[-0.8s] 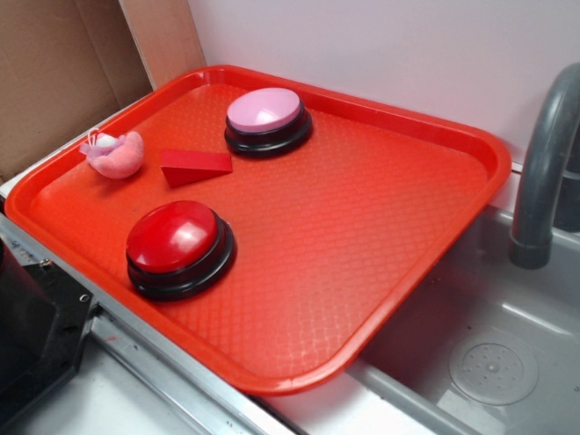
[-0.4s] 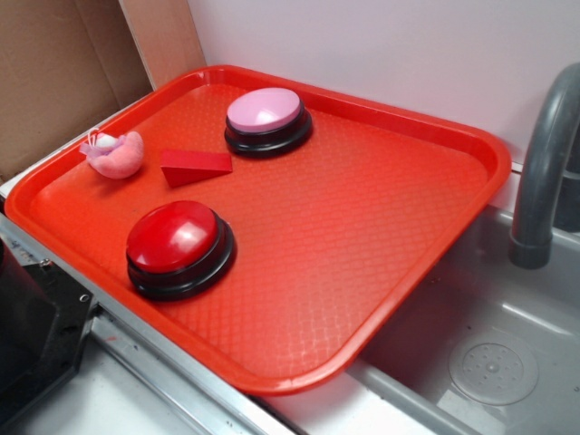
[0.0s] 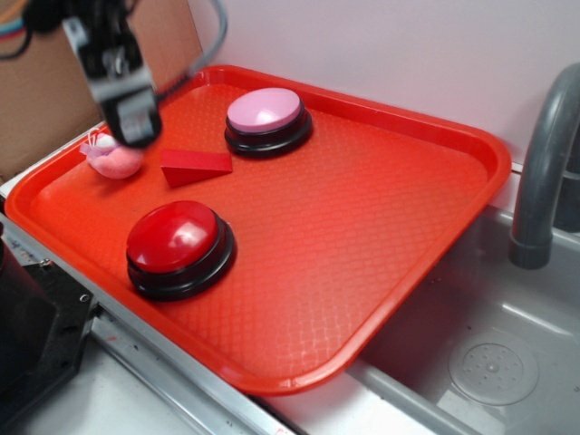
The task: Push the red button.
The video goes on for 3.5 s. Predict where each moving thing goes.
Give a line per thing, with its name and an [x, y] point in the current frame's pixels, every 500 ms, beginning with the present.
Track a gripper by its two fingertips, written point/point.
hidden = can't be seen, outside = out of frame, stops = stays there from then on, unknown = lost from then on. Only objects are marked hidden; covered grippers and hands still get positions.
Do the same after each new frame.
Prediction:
robot's right gripper: [127, 104]/[151, 140] [134, 210]/[148, 257] [190, 210]/[211, 255] [172, 192]/[192, 232] [123, 130]/[145, 166] [101, 107]/[126, 138] [93, 86]/[119, 116] [84, 77]/[112, 106]

